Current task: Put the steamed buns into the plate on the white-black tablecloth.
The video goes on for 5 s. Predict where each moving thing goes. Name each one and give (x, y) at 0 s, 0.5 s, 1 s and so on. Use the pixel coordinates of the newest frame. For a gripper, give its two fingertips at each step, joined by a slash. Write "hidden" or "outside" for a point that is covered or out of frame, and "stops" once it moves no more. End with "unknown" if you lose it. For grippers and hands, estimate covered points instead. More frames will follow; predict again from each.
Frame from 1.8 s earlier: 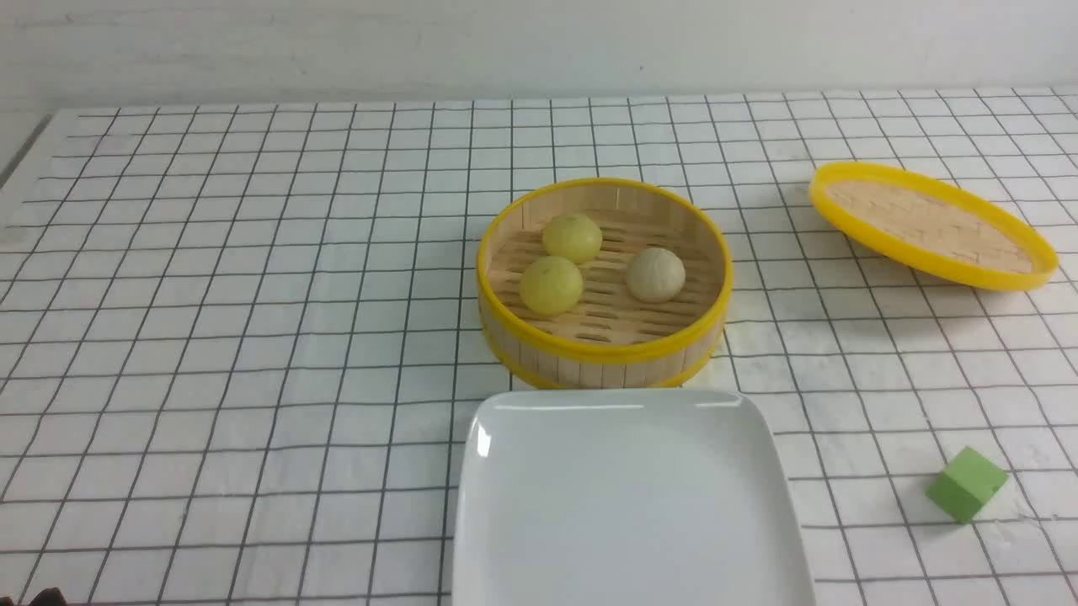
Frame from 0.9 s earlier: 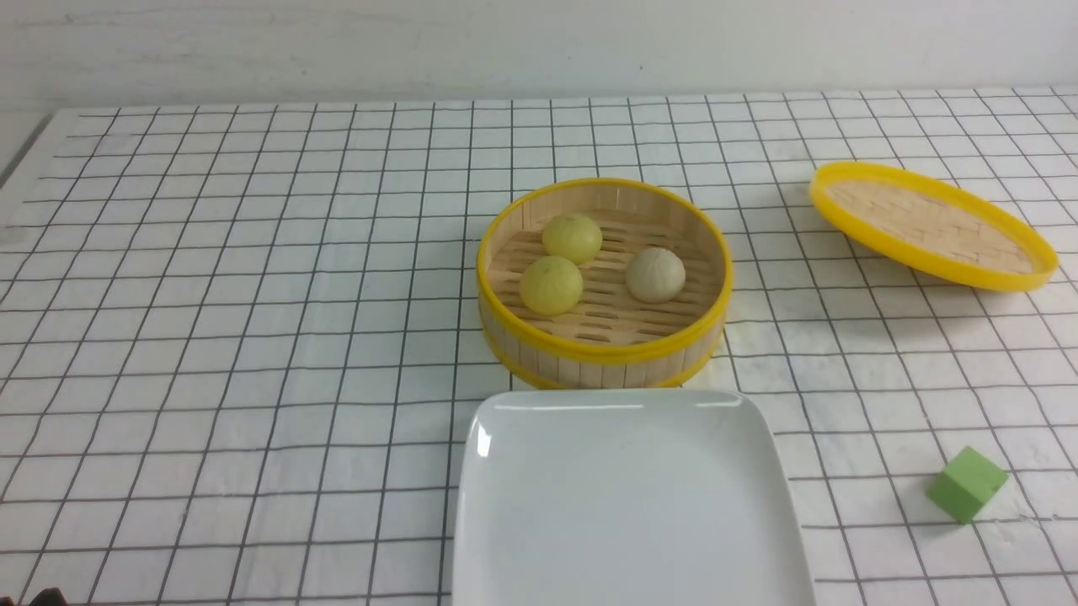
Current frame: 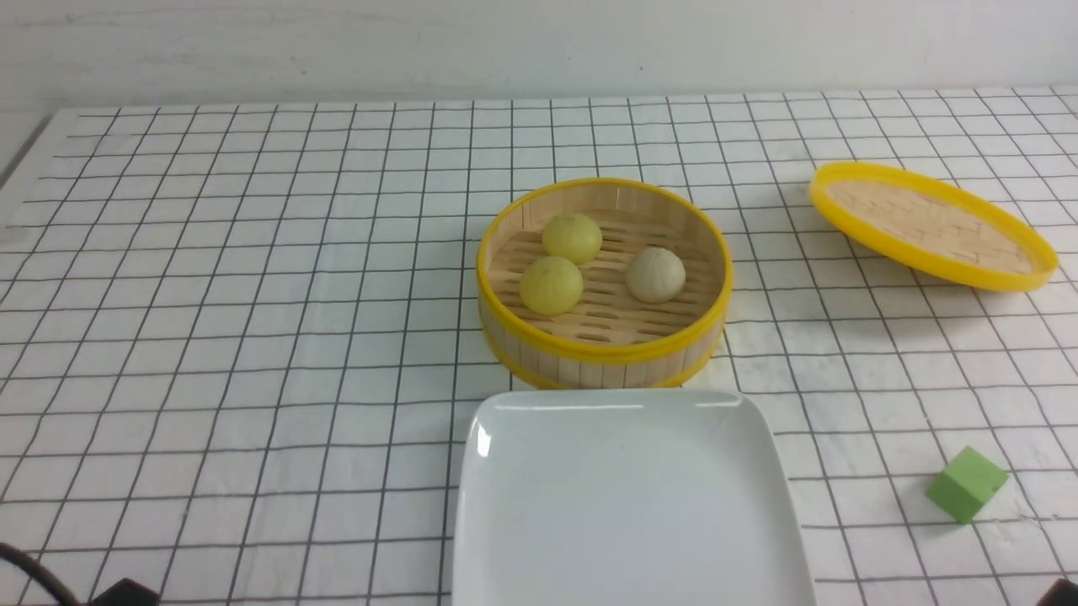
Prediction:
white steamed bun: (655, 274) (655, 274) (655, 274) (655, 274) (655, 275) (671, 308) (686, 418) (677, 509) (688, 507) stops
robot's left gripper: outside/(122, 599) (115, 577)/(118, 558) outside outside outside outside outside (174, 595)/(190, 589) (236, 446)/(237, 446) (512, 270)/(547, 269) (527, 265)/(580, 265)
robot's right gripper: (1058, 603)/outside outside (1061, 534)/(1065, 535) (720, 382)/(749, 378) (645, 259)/(689, 251) (676, 221)/(681, 220) (668, 465)/(676, 462) (719, 416)/(767, 388) outside outside outside

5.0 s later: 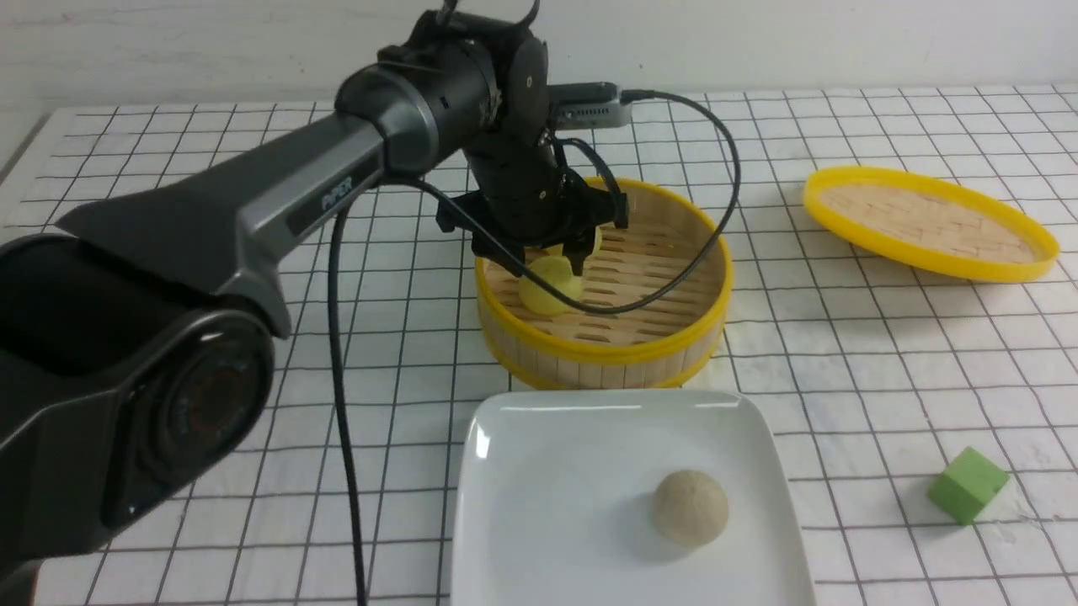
yellow steamed bun: (551, 284) (556, 180) (497, 404) (519, 443) (541, 482) (554, 505) stops
yellow steamed bun: (571, 237) (571, 237) (571, 237) (571, 237) (571, 237) (568, 238) (550, 193) (513, 111) (574, 576) (606, 579) (632, 604)
robot's left gripper: (527, 265)/(580, 265) (551, 151)/(554, 151) (494, 361)/(500, 362) (530, 470)/(593, 475) (531, 203)/(601, 195) (556, 223)/(608, 216) (565, 215)/(568, 215) (525, 32)/(528, 32) (572, 553)/(577, 555) (599, 552)/(633, 567) (591, 521)/(666, 554)

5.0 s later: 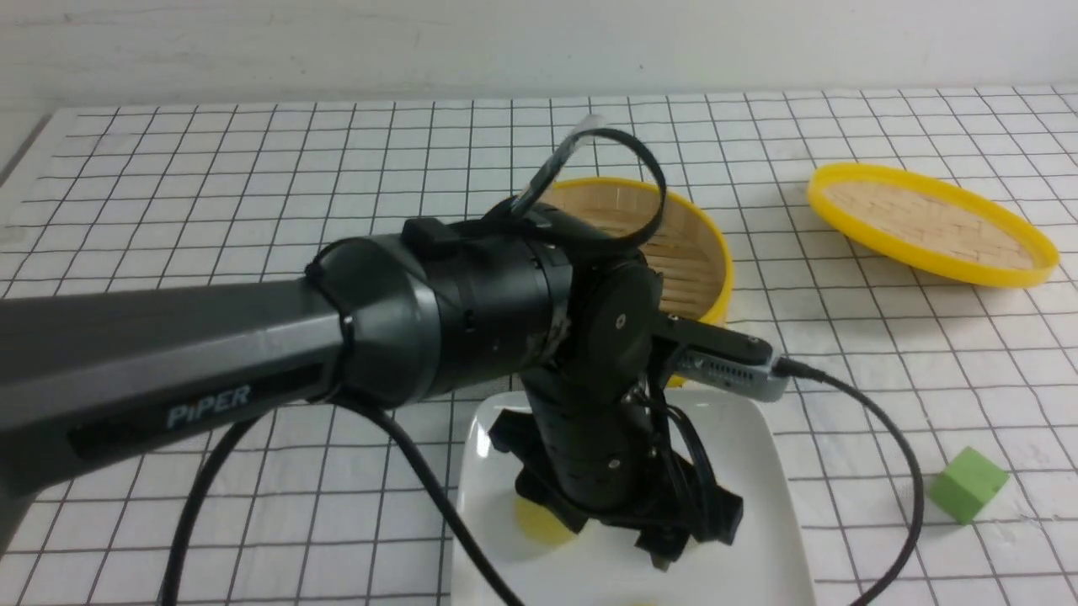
robot's left gripper: (591, 521)/(666, 554) (610, 495)/(673, 522) (623, 505)/(652, 518) (623, 505)/(653, 518) (616, 499)/(647, 513) (637, 465)/(637, 465) (273, 269)/(274, 269) outside (201, 477)/(201, 477) (194, 461)/(195, 462) (152, 513)/(155, 513)

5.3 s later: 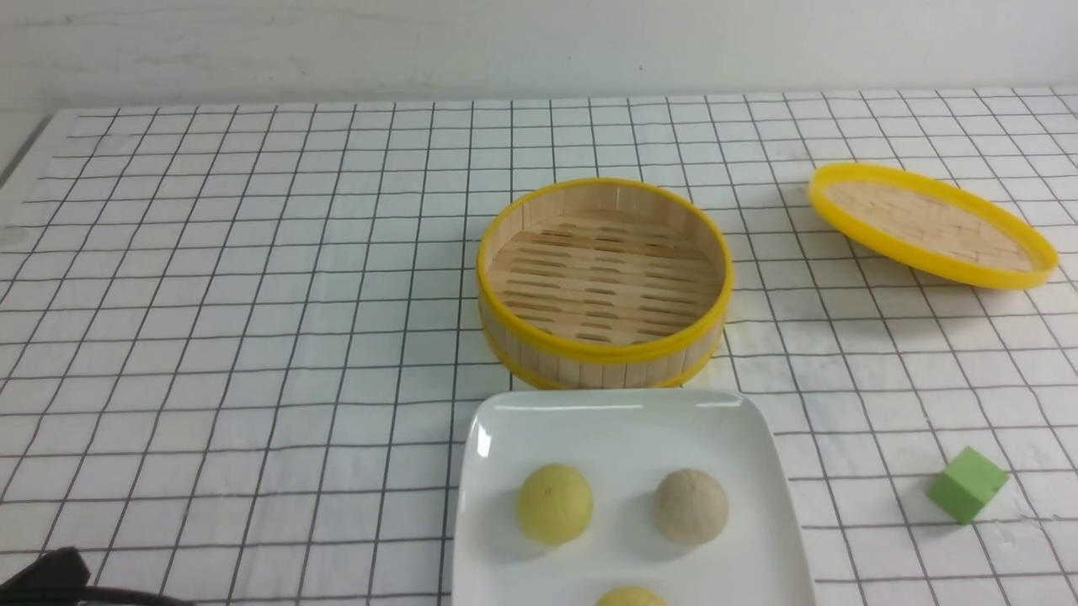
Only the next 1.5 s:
robot's left gripper: (64, 567)/(67, 567) outside outside outside

